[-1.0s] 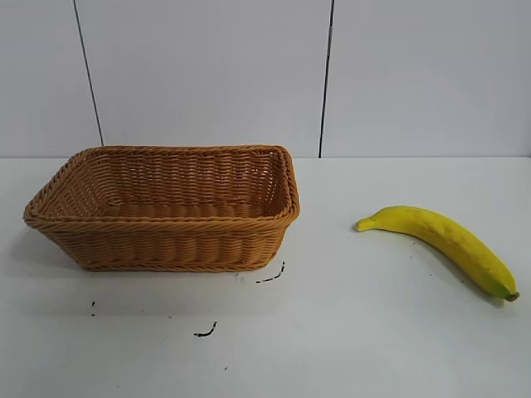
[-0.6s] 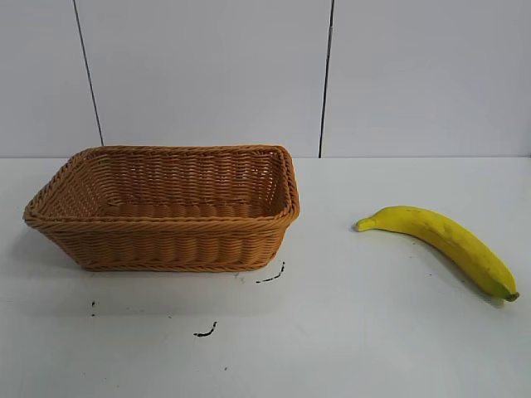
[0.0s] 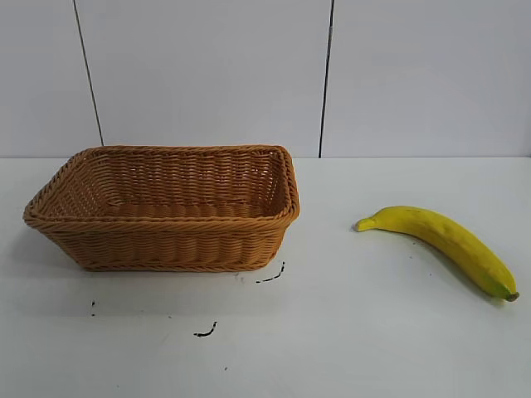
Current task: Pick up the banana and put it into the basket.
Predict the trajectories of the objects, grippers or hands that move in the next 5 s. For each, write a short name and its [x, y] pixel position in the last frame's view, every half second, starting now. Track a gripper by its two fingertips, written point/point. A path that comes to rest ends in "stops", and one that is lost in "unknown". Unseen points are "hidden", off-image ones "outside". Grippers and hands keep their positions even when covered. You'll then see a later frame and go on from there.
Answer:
yellow banana: [448, 240] [448, 240] [448, 240] [448, 240] [448, 240] [448, 240] [445, 241] [446, 217] [443, 105] [365, 100] [244, 88]
robot's right gripper: outside outside [529, 125]/outside [460, 178]/[499, 174] [446, 223]/[481, 215] [432, 239]/[464, 227] [433, 250]/[460, 241] [444, 236]/[460, 231] [437, 116]/[454, 113] [360, 112]/[374, 106] [240, 99]/[253, 89]

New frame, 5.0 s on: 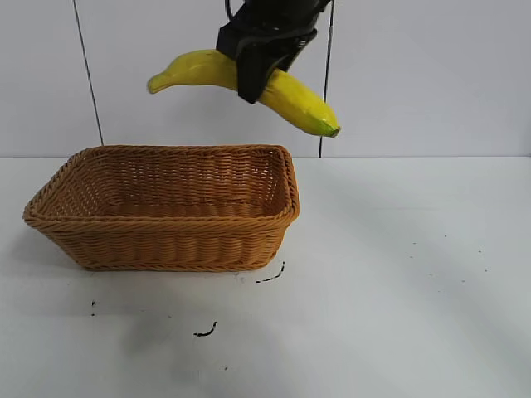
yellow banana: [249, 84] [187, 132] [181, 184] [190, 203] stops
robot's right gripper: [247, 97]/[260, 88] [188, 141]/[199, 127] [187, 194]/[197, 180] [175, 200]/[198, 171] [205, 116]/[244, 107] [346, 108]/[384, 106] [418, 101]/[459, 101] [466, 139]/[518, 141] outside outside outside

